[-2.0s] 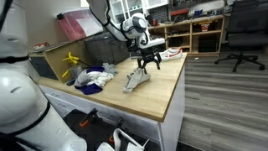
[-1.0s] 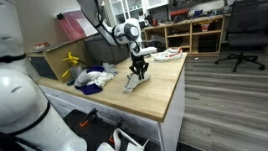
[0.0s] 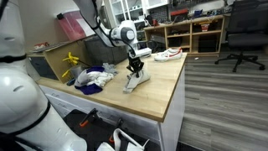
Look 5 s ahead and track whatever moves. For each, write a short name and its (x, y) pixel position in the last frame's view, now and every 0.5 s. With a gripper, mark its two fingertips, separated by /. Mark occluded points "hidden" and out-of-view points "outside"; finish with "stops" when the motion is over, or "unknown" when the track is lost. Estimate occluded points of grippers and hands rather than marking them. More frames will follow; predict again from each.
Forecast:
light grey cloth: (137, 79) (137, 78) (138, 78) (140, 77) (141, 78) stops
gripper: (138, 77)/(138, 77) (138, 79)/(138, 79) (140, 78)/(140, 78) (142, 78)/(142, 78) (145, 76)/(145, 76) (143, 66)/(143, 66) (147, 66)/(146, 66) (151, 75)/(151, 75) (152, 75)/(151, 75) (149, 69)/(149, 69) (146, 63)/(146, 63)

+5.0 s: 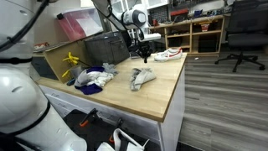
gripper: (146, 63)/(146, 63) (146, 70)/(146, 70) (144, 75)/(144, 75) (144, 81)/(143, 81) (145, 81)/(145, 81) (148, 71)/(148, 71) (148, 61)/(148, 61) (146, 58)/(146, 58) (139, 59)/(139, 59) (131, 59)/(131, 59) (127, 53)/(122, 53)

